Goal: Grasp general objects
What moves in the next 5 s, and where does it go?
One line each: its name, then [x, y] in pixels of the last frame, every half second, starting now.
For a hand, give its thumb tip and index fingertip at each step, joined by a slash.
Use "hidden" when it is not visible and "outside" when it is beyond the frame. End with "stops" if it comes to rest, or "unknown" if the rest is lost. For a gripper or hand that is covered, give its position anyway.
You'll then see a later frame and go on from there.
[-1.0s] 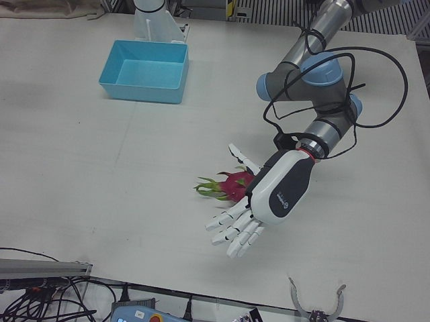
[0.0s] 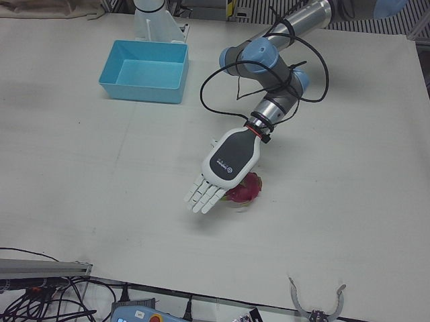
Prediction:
pink dragon fruit: [234, 187] [234, 187] [234, 187] [233, 186] [233, 186] [229, 182] [220, 173] [211, 164] [192, 140] [166, 107] [140, 73]
white five-fingered robot hand: [214, 142]/[186, 199] [224, 153]/[198, 207] [231, 161]/[208, 212] [232, 166]/[215, 215] [232, 169]/[222, 213] [229, 166]/[222, 206] [220, 158]/[211, 195] [212, 150]/[200, 184] [195, 127]/[179, 162] [174, 95]/[152, 131] [152, 62]/[125, 101]

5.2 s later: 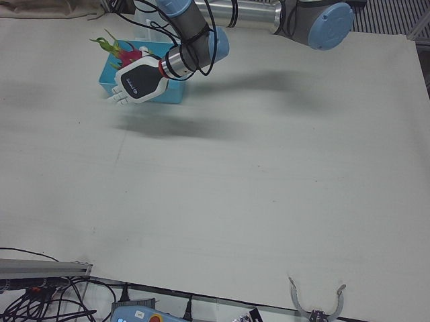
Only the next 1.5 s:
pink dragon fruit: [130, 60] [133, 65] [136, 70] [138, 72]
white five-fingered robot hand: [143, 49]/[114, 89] [143, 40]/[114, 77] [143, 31]/[113, 66] [142, 26]/[113, 60]

